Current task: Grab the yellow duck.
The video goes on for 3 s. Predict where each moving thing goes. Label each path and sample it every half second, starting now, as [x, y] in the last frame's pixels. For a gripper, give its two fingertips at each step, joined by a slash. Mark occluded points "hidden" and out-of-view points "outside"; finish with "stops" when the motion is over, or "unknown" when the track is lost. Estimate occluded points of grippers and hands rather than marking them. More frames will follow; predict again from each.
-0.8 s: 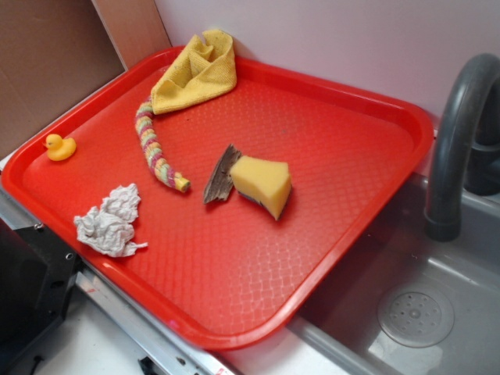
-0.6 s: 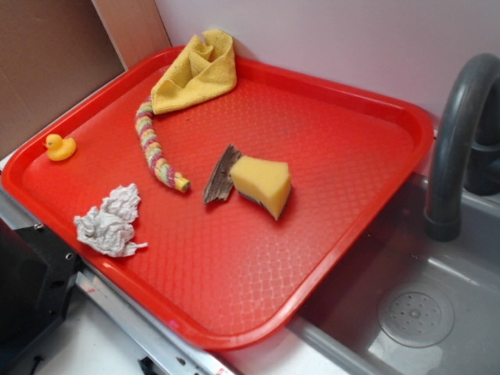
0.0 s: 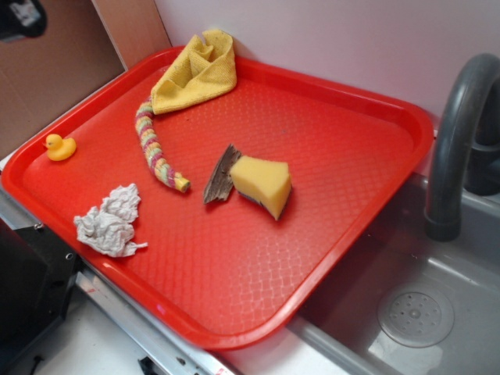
yellow rubber duck: [60, 148] [60, 148] [60, 148] [62, 146] [71, 138] [80, 129] [88, 121]
robot's right gripper: outside/[38, 29] [32, 82]/[92, 61] [45, 113]/[100, 91] [41, 140]/[94, 120] [52, 144]/[102, 125] [62, 139]/[108, 121] [74, 137]/[105, 126]

